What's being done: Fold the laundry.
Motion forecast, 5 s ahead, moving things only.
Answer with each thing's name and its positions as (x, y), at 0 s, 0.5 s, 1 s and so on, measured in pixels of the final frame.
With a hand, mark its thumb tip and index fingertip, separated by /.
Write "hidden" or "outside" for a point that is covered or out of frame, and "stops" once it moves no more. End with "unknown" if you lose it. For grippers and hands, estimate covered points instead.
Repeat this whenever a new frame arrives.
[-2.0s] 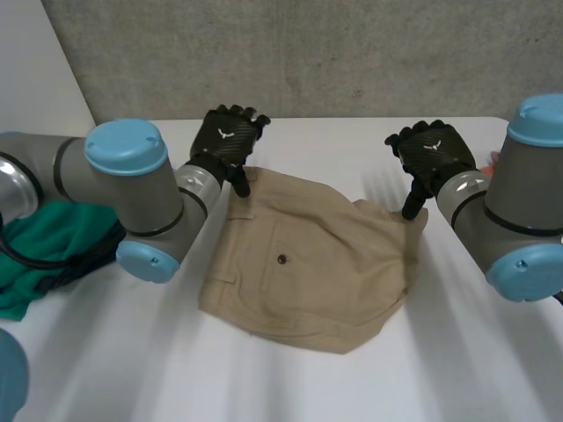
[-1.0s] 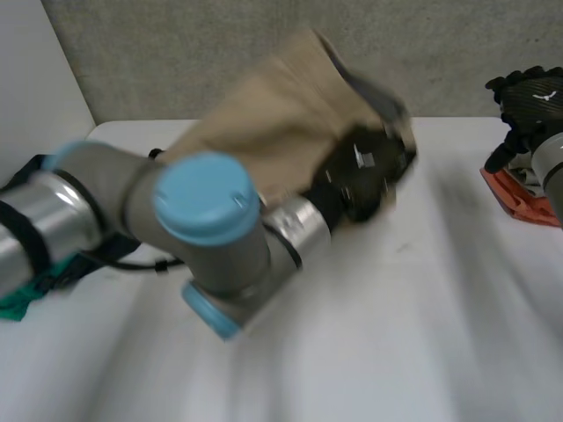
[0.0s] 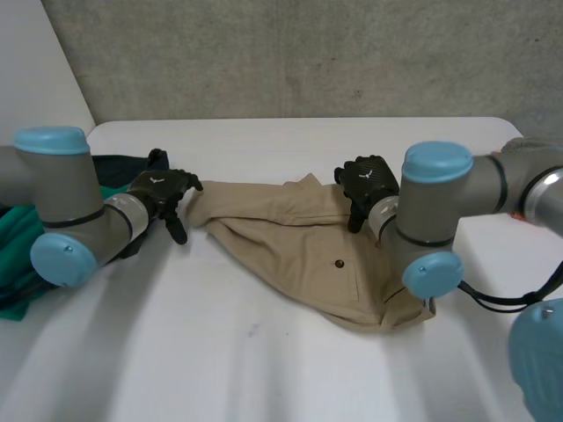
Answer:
khaki shorts: (325, 249) (304, 217) (308, 123) (295, 88) (261, 158) (277, 190) (286, 218) (287, 243) (290, 282) stops
left robot hand: (182, 241)/(201, 188) (179, 156)/(186, 132) (93, 37)/(88, 19) outside (158, 186)/(165, 165) (164, 227)/(173, 203) (166, 272)/(176, 245) (163, 324)/(175, 295) (165, 365)/(204, 303) (220, 231)/(246, 196) (214, 225)/(228, 208)
right robot hand: (354, 229)/(338, 178) (363, 173)/(349, 141) (439, 63)/(444, 31) outside (356, 187)/(335, 156) (374, 246)/(360, 205) (392, 288)/(378, 244) (410, 308)/(385, 270) (429, 348)/(391, 307) (417, 336)/(383, 294) (416, 341)/(382, 298)

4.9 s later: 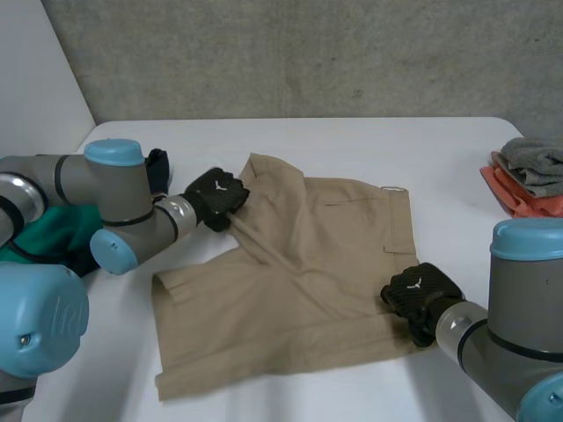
khaki shorts: (290, 282) (283, 280) (283, 281) (286, 282) (301, 268) (308, 260) (314, 252) (317, 244) (312, 235) (306, 226) (297, 219)
left robot hand: (226, 225)/(239, 208) (175, 243)/(191, 216) (166, 332)/(188, 276) (188, 365)/(202, 339) (194, 223)/(212, 185) (209, 213)/(226, 175) (226, 235)/(241, 201) (239, 250)/(253, 219) (240, 235)/(253, 205) (242, 219)/(252, 192) (229, 199)/(243, 154)
right robot hand: (418, 341)/(384, 299) (408, 337)/(375, 294) (406, 330)/(375, 285) (412, 328)/(382, 284) (407, 242)/(390, 203) (410, 229)/(394, 189) (414, 235)/(396, 192) (414, 236)/(396, 192) (396, 219)/(381, 177) (377, 202)/(366, 162) (369, 185)/(358, 134)

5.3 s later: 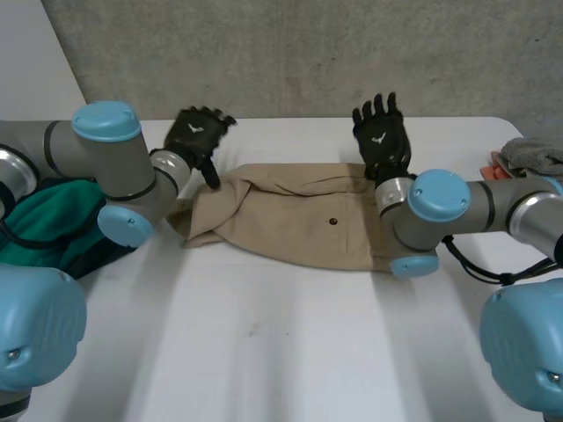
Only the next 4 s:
khaki shorts: (290, 216) (290, 216) (286, 212) (296, 231) (306, 251) (309, 260) stops
left robot hand: (216, 186)/(234, 122) (202, 223)/(219, 171) (162, 199)/(165, 180) (173, 191)/(180, 142) (185, 183)/(195, 104) (229, 242)/(241, 170) (258, 252)/(278, 176) (265, 221)/(309, 120) (283, 254)/(346, 149)
right robot hand: (369, 175)/(356, 111) (396, 250)/(383, 194) (400, 249)/(390, 215) (368, 225)/(355, 163) (335, 201)/(319, 111) (344, 246)/(319, 169) (364, 269)/(332, 196) (360, 271)/(330, 187) (334, 308)/(308, 229)

